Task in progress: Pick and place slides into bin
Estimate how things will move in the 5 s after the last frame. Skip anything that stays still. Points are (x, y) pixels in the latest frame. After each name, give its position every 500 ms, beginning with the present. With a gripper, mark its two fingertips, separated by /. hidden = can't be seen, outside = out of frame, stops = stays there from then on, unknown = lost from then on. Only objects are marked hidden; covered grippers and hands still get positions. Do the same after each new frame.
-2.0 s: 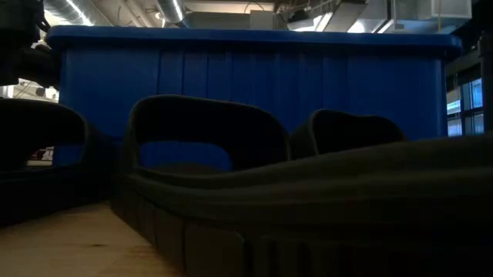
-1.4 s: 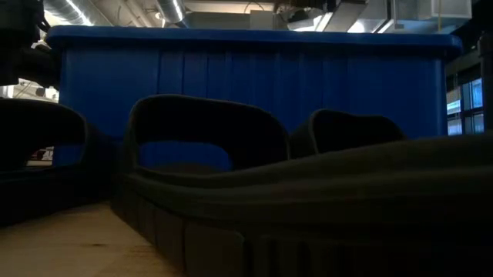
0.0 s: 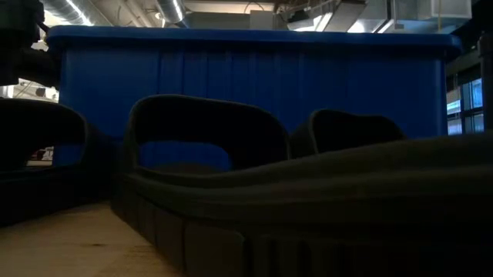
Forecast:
black slide sandal: (316, 192) (316, 192) (316, 192) (316, 192) (316, 192) (316, 192) (316, 192) (316, 192) (311, 197) (308, 201) (307, 203)
black slide sandal: (381, 162) (381, 162) (381, 162) (381, 162) (381, 162) (381, 162) (385, 156) (401, 125) (401, 138) (399, 141) (399, 141)

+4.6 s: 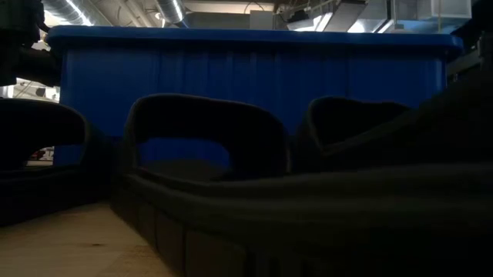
black slide sandal: hidden (264, 2) (297, 27) hidden hidden hidden hidden hidden hidden hidden hidden
right gripper: outside outside (281, 46)/(297, 50) (266, 77)/(281, 81) outside outside outside outside outside outside outside

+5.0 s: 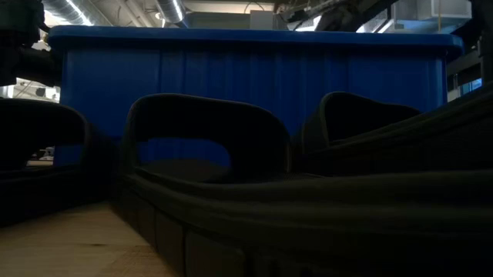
right gripper: outside outside outside outside (422, 8)/(435, 10) (449, 104)/(467, 107) (458, 143)/(478, 147) (458, 135)/(477, 139) (458, 81)/(474, 85) (370, 8)/(385, 9) outside

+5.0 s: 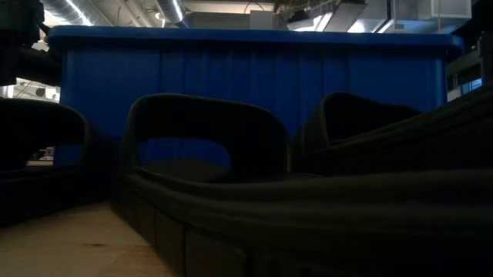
right gripper: outside (262, 62)/(276, 65) (262, 72)/(276, 76) (262, 86)/(276, 90) outside outside outside outside outside outside outside

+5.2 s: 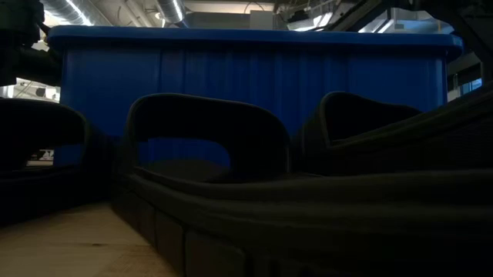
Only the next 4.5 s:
right gripper: outside outside outside outside outside outside outside (235, 48)/(248, 52) (291, 19)/(301, 26) (347, 19)/(357, 29)

